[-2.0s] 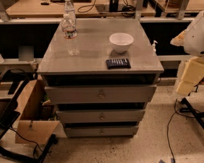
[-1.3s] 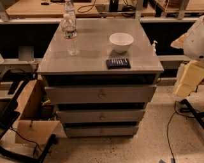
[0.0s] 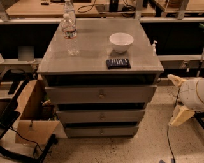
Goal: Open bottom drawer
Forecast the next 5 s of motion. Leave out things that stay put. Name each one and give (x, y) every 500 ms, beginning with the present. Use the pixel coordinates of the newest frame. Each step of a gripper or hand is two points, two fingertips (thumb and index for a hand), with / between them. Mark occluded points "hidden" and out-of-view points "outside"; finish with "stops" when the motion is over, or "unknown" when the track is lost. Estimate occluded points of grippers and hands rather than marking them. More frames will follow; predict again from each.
robot gripper with yellow fingers: (168, 76)/(169, 125) (164, 82)/(164, 130) (153, 95)/(151, 139) (141, 105)/(137, 143) (134, 110)/(127, 143) (134, 114)/(127, 146) (131, 119)/(125, 150) (127, 126)/(123, 155) (125, 128)/(122, 154) (122, 125)/(119, 150) (120, 123)/(117, 147)

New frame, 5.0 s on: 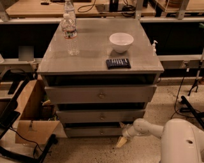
robot gripper with yellow fingers: (120, 123)/(117, 147) (118, 125)/(116, 142) (116, 127)/(115, 137) (114, 128)/(114, 134) (114, 129)/(114, 134) (114, 129)/(114, 134) (114, 129)/(114, 134) (115, 128)/(114, 136) (115, 125)/(114, 143) (116, 123)/(113, 147) (116, 125)/(114, 145)

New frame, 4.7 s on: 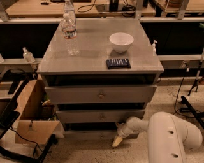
gray drawer with round knob: (101, 133) (101, 133) (101, 134) (101, 135) (101, 136) stops
robot gripper with yellow fingers: (116, 123)/(113, 146) (117, 126)/(114, 144) (117, 129)/(115, 141) (118, 133)/(116, 142) (118, 136)/(117, 144) (118, 139)/(117, 145) (118, 139)/(117, 145) (119, 137)/(117, 148) (120, 133)/(117, 157) (121, 132)/(117, 158) (120, 135)/(117, 157)

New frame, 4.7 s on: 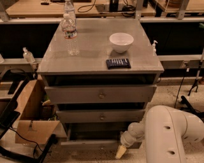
robot gripper with yellow fingers: (121, 132)/(117, 158) (120, 137)/(117, 156) (120, 143)/(118, 154) (119, 146)/(118, 152) (119, 147)/(118, 152) (119, 147)/(118, 152) (119, 147)/(118, 152) (119, 147)/(118, 152) (119, 147)/(118, 152) (121, 142)/(118, 159) (123, 136)/(118, 162)

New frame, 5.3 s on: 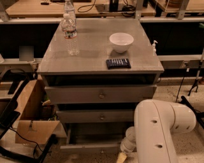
black power cable: (176, 113) (176, 113) (176, 113) (176, 113) (177, 113) (181, 111) (182, 108) (181, 104) (180, 100) (180, 98) (180, 96)
robot gripper with yellow fingers: (123, 136)/(118, 162) (122, 141)/(118, 162) (122, 143)/(118, 162) (123, 142)/(118, 162) (123, 135)/(120, 162) (123, 136)/(120, 162) (123, 137)/(121, 162) (123, 140)/(121, 162) (122, 142)/(120, 160) (122, 144)/(120, 156) (121, 146)/(120, 152)

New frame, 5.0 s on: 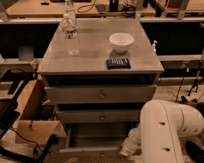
reacher grabber tool: (200, 61) (200, 61) (200, 61) (199, 61) (194, 62) (174, 76) (169, 95) stops
black power cable: (180, 96) (180, 92) (180, 89) (177, 79) (183, 82) (200, 89) (201, 82) hidden hidden hidden hidden
robot gripper with yellow fingers: (121, 146)/(120, 152) (121, 148)/(120, 153) (121, 149)/(120, 154) (121, 149)/(120, 154) (121, 149)/(120, 154) (121, 148)/(120, 156) (121, 146)/(119, 162) (123, 141)/(121, 162) (123, 142)/(120, 162) (122, 147)/(120, 162) (122, 152)/(120, 159)
human hand: (179, 103)/(183, 106) (181, 93)/(184, 96) (183, 82)/(186, 87) (183, 67)/(186, 70) (190, 67)/(193, 71) (199, 82)/(201, 86) outside outside outside outside outside

